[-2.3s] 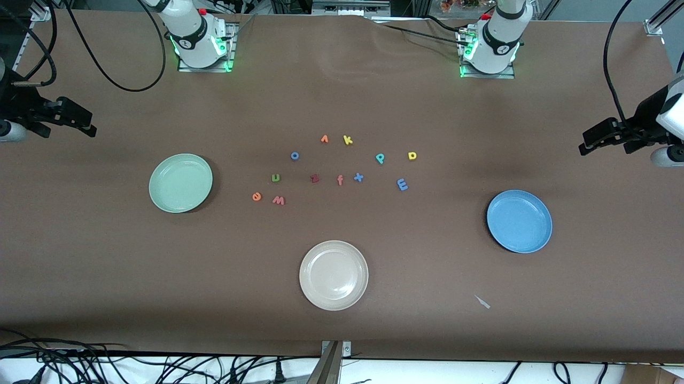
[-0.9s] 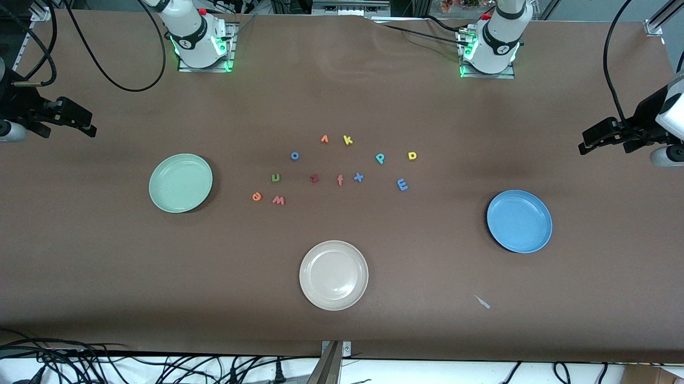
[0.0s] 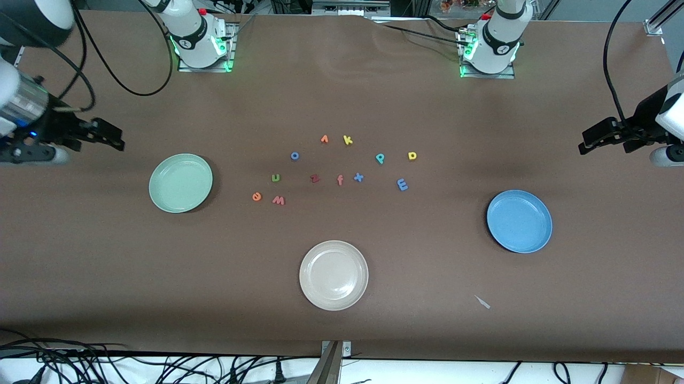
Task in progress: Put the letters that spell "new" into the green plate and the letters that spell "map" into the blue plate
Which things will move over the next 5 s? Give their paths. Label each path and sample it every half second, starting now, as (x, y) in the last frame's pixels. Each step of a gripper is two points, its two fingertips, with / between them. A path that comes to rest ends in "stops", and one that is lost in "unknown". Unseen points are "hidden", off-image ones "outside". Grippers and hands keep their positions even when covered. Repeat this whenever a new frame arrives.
orange letter e: (256, 196) (256, 196) (256, 196) (256, 196) (256, 196) (256, 196) hidden hidden hidden hidden (192, 173)
robot's left gripper: (581, 150)/(622, 149) (579, 151)/(621, 150) (533, 168)/(570, 168) (471, 165)/(506, 168) (421, 159)/(451, 162) (405, 152)/(432, 155) (401, 154)/(427, 157) (401, 154)/(424, 156) (405, 156)/(417, 156) (408, 156)/(416, 156) (441, 171)/(450, 172)
robot's right gripper: (83, 149)/(122, 148) (152, 185)/(186, 189) (216, 197)/(241, 213) (240, 190)/(255, 208) (247, 186)/(260, 203) (252, 190)/(260, 201) (248, 195)/(253, 201) (193, 179)/(199, 185) (186, 169)/(194, 176) (193, 166)/(214, 183) (247, 167)/(260, 189)

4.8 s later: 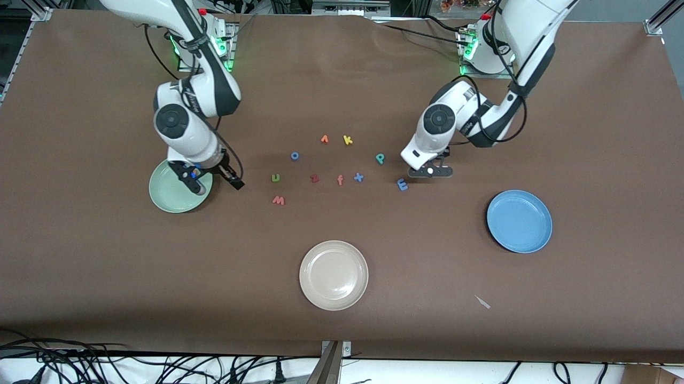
green letter n: (276, 178) (276, 178) hidden hidden hidden hidden hidden hidden hidden (165, 181) (165, 181)
robot's left gripper: (420, 159)/(428, 159) (469, 181)/(479, 183) (512, 204)/(521, 206) (496, 215)/(522, 222) (442, 204)/(471, 204) (402, 188)/(430, 182) (390, 185)/(414, 175) (390, 184)/(409, 176) (395, 185)/(403, 181) (400, 188)/(407, 184) (438, 200)/(447, 198)
robot's right gripper: (223, 166)/(240, 185) (264, 168)/(272, 190) (275, 169)/(281, 190) (276, 175)/(280, 189) (269, 178)/(272, 185) (201, 182)/(206, 189) (164, 179)/(169, 185) (158, 171)/(174, 186) (194, 173)/(218, 187) (238, 182)/(259, 201) (269, 183)/(275, 209)

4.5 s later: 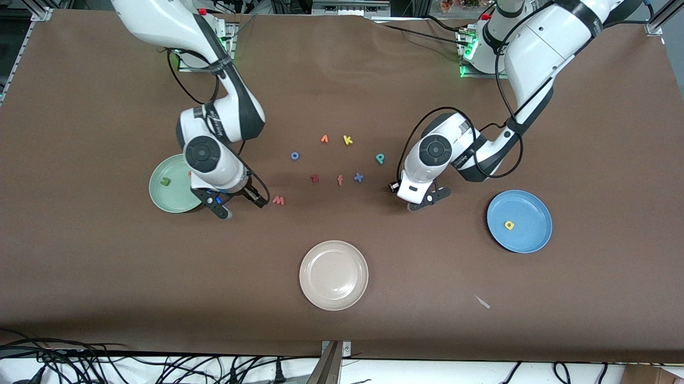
pink-red letter w: (279, 201) hidden hidden hidden (281, 203) hidden (211, 197) hidden (185, 195) stops
robot's left gripper: (401, 188)/(408, 185) (443, 201)/(451, 199) (502, 210)/(511, 211) (521, 216)/(534, 220) (470, 203)/(499, 208) (420, 178)/(449, 178) (383, 158)/(410, 154) (372, 157)/(397, 152) (371, 155)/(389, 152) (374, 159)/(387, 156) (376, 158)/(384, 157)
robot's right gripper: (240, 182)/(260, 201) (270, 183)/(275, 210) (273, 191)/(274, 213) (277, 193)/(278, 212) (280, 201)/(281, 208) (246, 199)/(248, 207) (202, 191)/(205, 199) (180, 186)/(184, 193) (170, 181)/(184, 203) (140, 180)/(168, 195) (84, 162)/(123, 160)

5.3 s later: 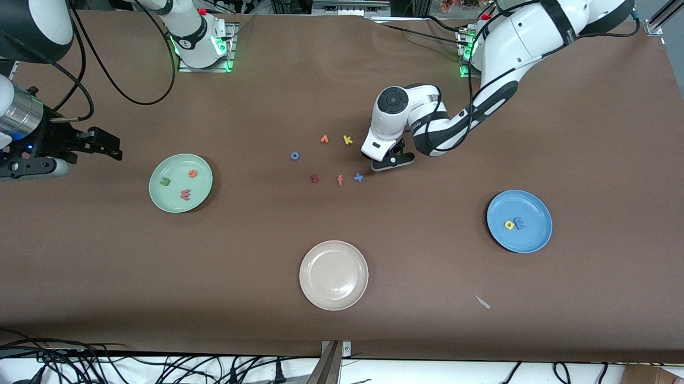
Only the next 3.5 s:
robot's left gripper: (376, 159)/(384, 157) (387, 170)/(396, 168) (428, 192)/(438, 191) (489, 207)/(499, 209) (509, 213)/(530, 218) (517, 210)/(548, 216) (531, 196)/(566, 199) (537, 176)/(573, 174)
robot's right gripper: (78, 160)/(119, 156) (72, 147)/(111, 143) (45, 136)/(87, 134) (41, 133)/(83, 131) (42, 133)/(84, 130) (43, 133)/(85, 130) (43, 133)/(85, 131) (51, 134)/(93, 130)

